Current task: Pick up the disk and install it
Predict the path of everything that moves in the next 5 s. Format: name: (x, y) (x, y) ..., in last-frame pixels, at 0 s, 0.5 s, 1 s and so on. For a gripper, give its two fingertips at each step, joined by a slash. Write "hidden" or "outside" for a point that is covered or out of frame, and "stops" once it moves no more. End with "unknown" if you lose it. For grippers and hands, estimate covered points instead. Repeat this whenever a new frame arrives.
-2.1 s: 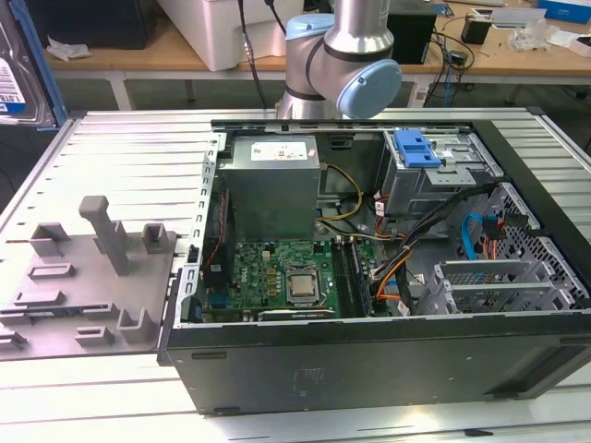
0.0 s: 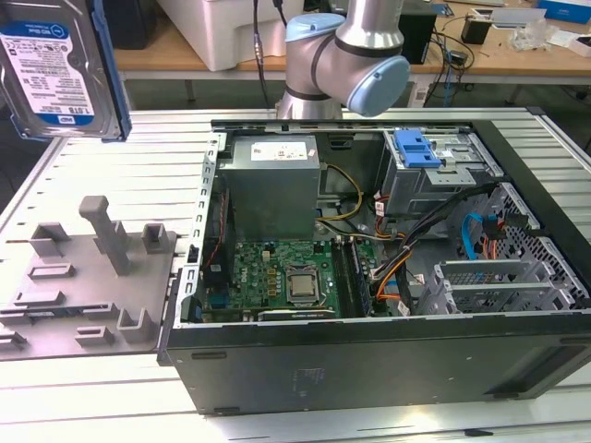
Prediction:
hard disk in blue caddy: (56, 58) (68, 61) (80, 64) (91, 66) (111, 70) (136, 74) (161, 79) (186, 83) (211, 87) (239, 92) (286, 97)
gripper: (7, 17)/outside (21, 20)/(5, 30) (32, 22)/(17, 32) (44, 24)/(29, 35) (61, 28)/(48, 38) (87, 32)/(75, 44) (114, 38)/(104, 50) (153, 44)/(144, 56) (181, 47)/(175, 60) (207, 50)/(202, 64) (253, 56)/(252, 70)

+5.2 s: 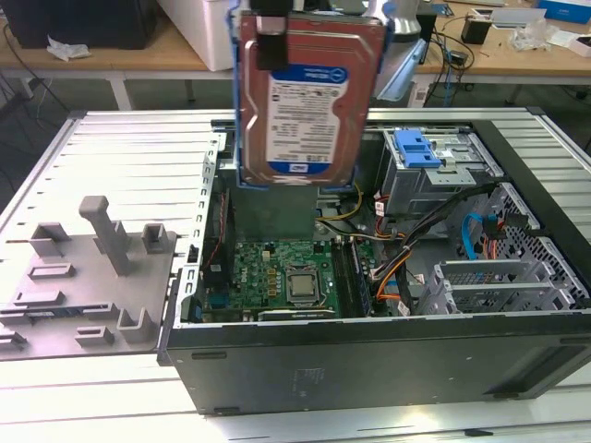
hard disk in blue caddy: (305, 100) (346, 106) (386, 112) (422, 117) (459, 123) (495, 128) (518, 132) (537, 136) (556, 140) (572, 143) (572, 143)
gripper: (267, 57)/(267, 71) (312, 63)/(315, 78) (355, 68)/(361, 84) (392, 73)/(401, 89) (433, 78)/(446, 94) (482, 85)/(499, 102) (525, 92)/(546, 111) (565, 99)/(589, 119) stops

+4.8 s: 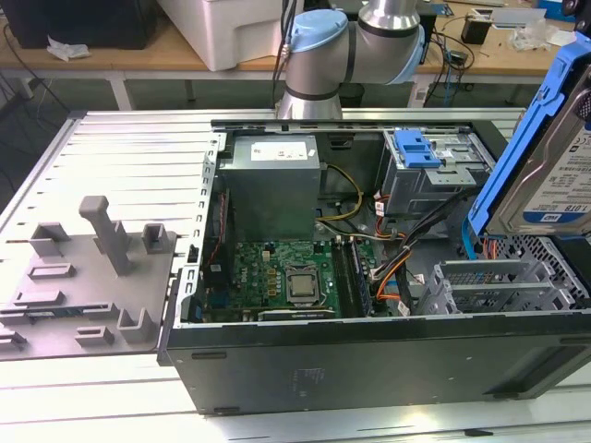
gripper: (567, 100)/outside (567, 100)/outside (568, 100)/outside (571, 100)/outside (564, 103)/(589, 122) (561, 104)/(586, 124) (561, 104)/(586, 124) (560, 104)/(585, 124) (559, 104)/(583, 124) (555, 100)/(577, 121) (555, 100)/(577, 121)

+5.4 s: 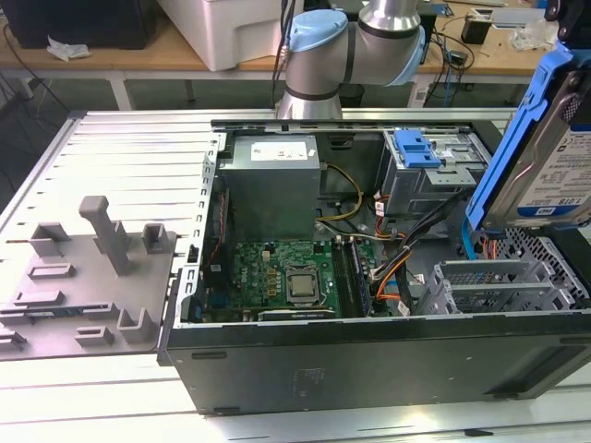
hard disk in blue caddy: (563, 143) (563, 145) (562, 147) (561, 150) (560, 153) (557, 157) (556, 159) (555, 160) (553, 163) (552, 166) (550, 170)
gripper: (555, 101)/(577, 122) (554, 103)/(575, 123) (553, 105)/(575, 126) (553, 108)/(573, 129) (553, 111)/(572, 132) (549, 117)/(568, 138) (548, 118)/(566, 139) (548, 118)/(566, 140) (545, 121)/(564, 142) (543, 125)/(562, 146) (542, 130)/(560, 151)

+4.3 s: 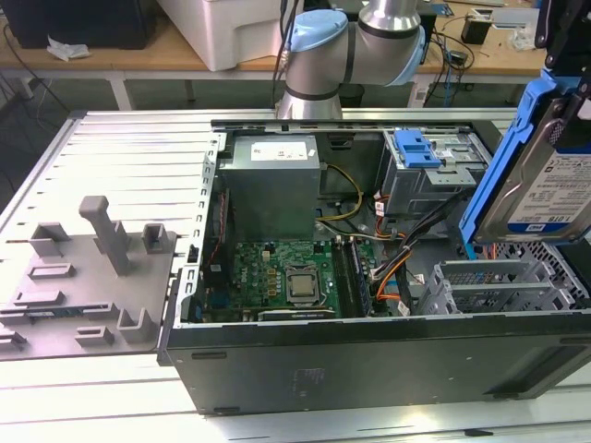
hard disk in blue caddy: (552, 164) (550, 168) (548, 173) (545, 178) (542, 183) (539, 186) (536, 186) (534, 186) (534, 187) stops
gripper: (544, 123)/(563, 144) (543, 128)/(561, 149) (540, 133)/(559, 155) (537, 139)/(555, 161) (533, 146)/(550, 167) (530, 150)/(547, 171) (527, 150)/(543, 171) (524, 150)/(540, 171) (523, 151)/(539, 172) stops

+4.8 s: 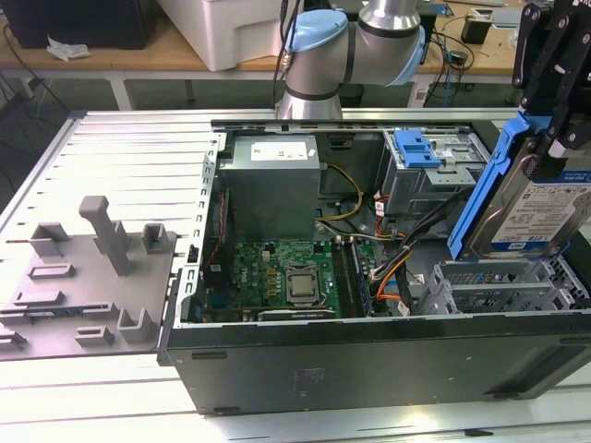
hard disk in blue caddy: (532, 190) (531, 192) (531, 193) (530, 195) (530, 197) (531, 199) (530, 201) (529, 203) (528, 205) stops
gripper: (522, 155)/(538, 176) (522, 156)/(538, 178) (521, 158)/(537, 179) (520, 159)/(536, 180) (520, 162)/(536, 183) (521, 164)/(537, 186) (520, 169)/(536, 190) (518, 172)/(533, 194) stops

